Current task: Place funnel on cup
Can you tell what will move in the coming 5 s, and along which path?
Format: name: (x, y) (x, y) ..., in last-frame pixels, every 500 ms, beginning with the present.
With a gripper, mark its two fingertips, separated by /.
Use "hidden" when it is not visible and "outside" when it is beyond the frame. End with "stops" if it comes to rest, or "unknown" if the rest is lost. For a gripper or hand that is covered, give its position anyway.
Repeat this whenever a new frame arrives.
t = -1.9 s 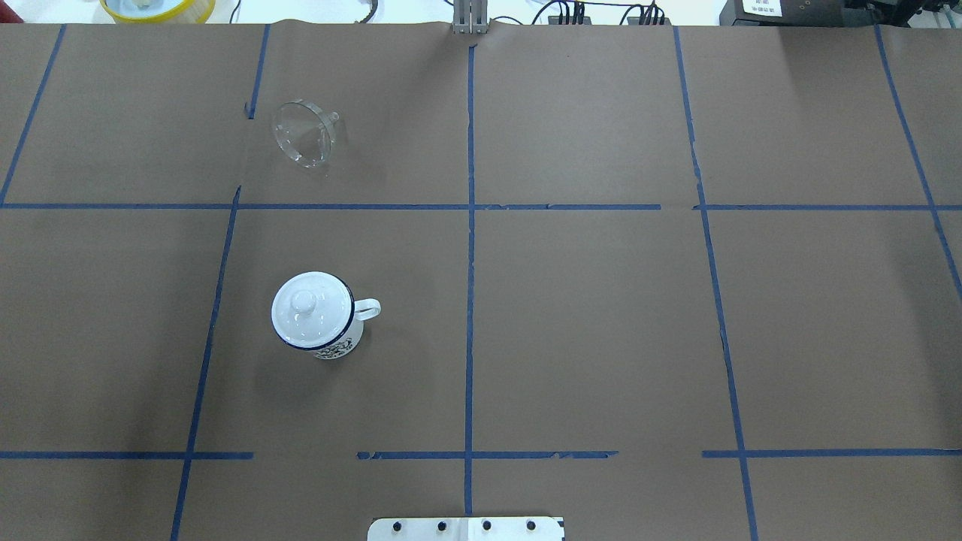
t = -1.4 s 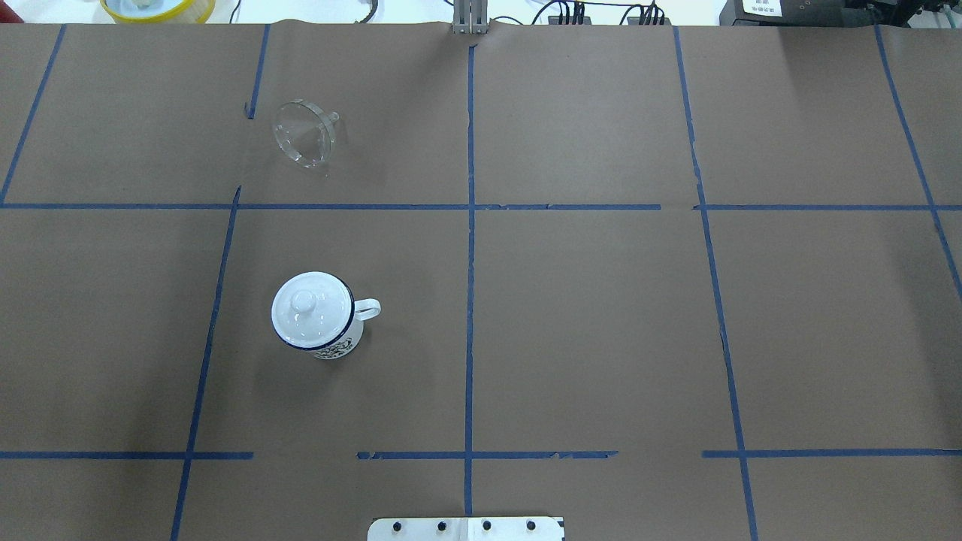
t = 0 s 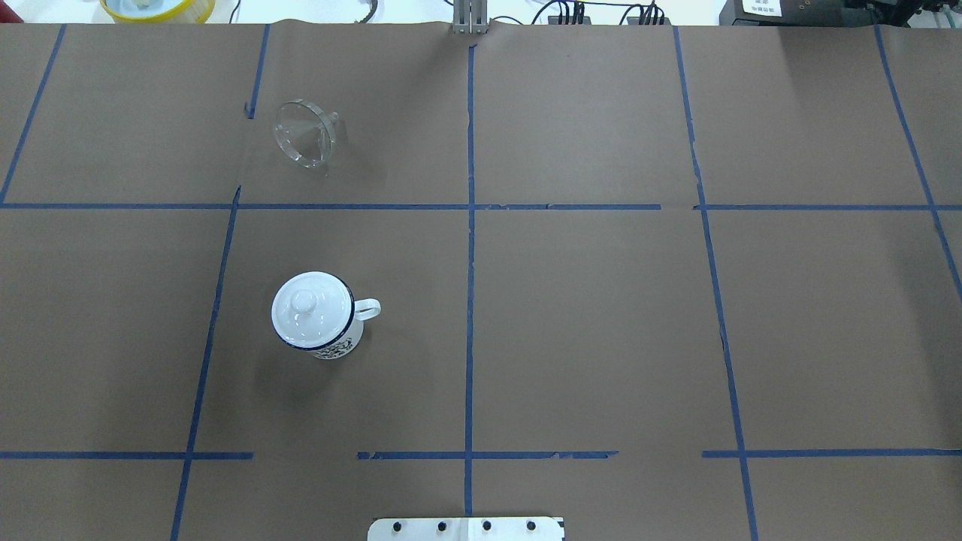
white round lid: (311, 310) (311, 310) (311, 310) (311, 310) (311, 310) (311, 310) (315, 310) (309, 303) (266, 286) (198, 301) (199, 340)
robot's left gripper: outside (116, 192)/(174, 193) (226, 246)/(290, 241) (262, 288)/(326, 282) (272, 297)/(326, 292) (280, 297)/(327, 292) (291, 297)/(331, 294) (297, 295)/(321, 293) (254, 262)/(280, 261) (157, 280)/(184, 284) (186, 335)/(210, 337)

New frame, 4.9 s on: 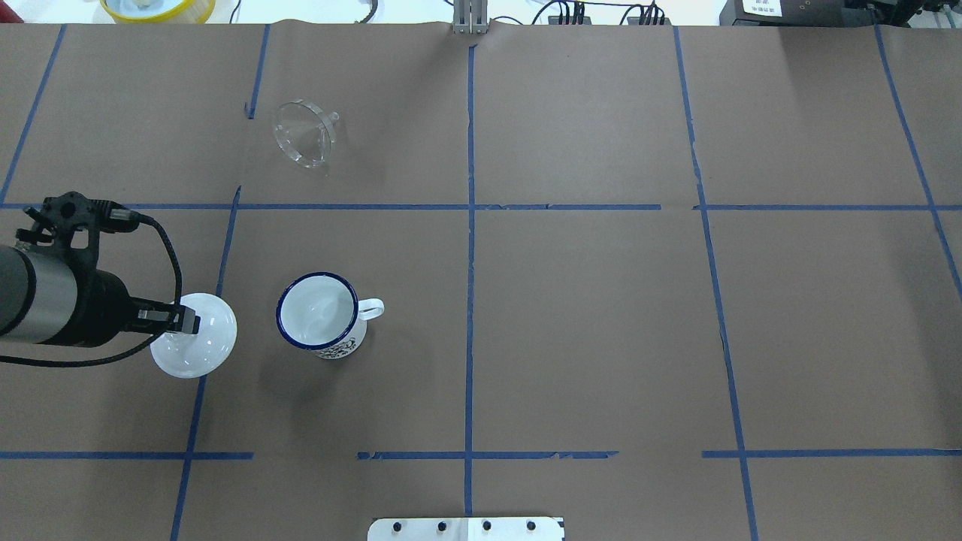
white round lid: (194, 335) (213, 351) (230, 365) (234, 366) stops
robot's left gripper: (173, 322)/(197, 325) (208, 353)/(230, 354) (212, 355)/(233, 356) (213, 355)/(235, 356) (202, 352)/(247, 354) (182, 275)/(239, 267) (242, 185)/(277, 143) (299, 146)/(316, 98) (308, 142)/(324, 96) (317, 120)/(323, 101) (321, 100)/(322, 97)

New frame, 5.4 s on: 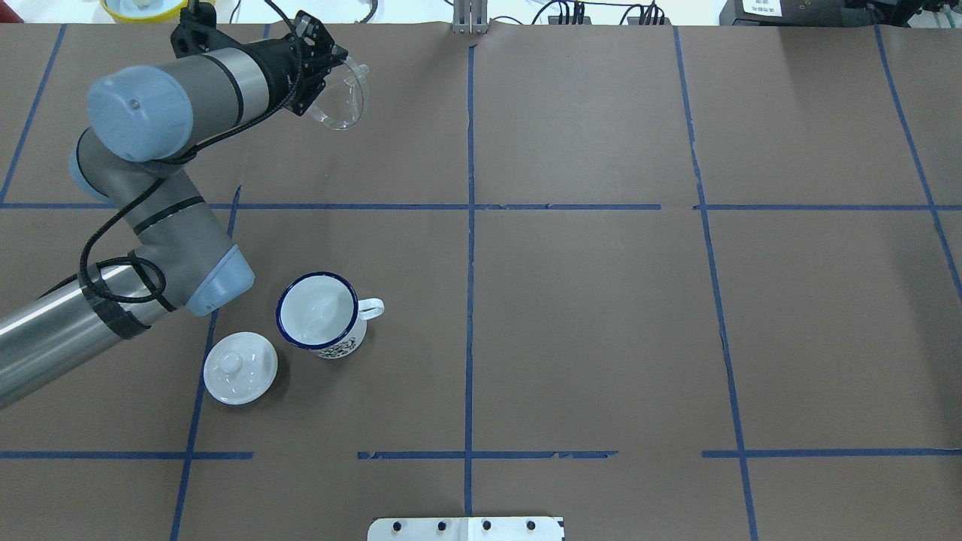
clear glass funnel: (337, 95) (321, 131) (260, 221) (282, 275) (306, 299) (316, 313) stops
robot's left gripper: (341, 56)/(342, 54) (342, 86)/(344, 84) (300, 195)/(303, 193) (320, 263)/(323, 262) (343, 287)/(346, 287) (349, 304)/(353, 304) (351, 308)/(356, 307) (316, 285)/(370, 276) (162, 193)/(227, 199) outside outside

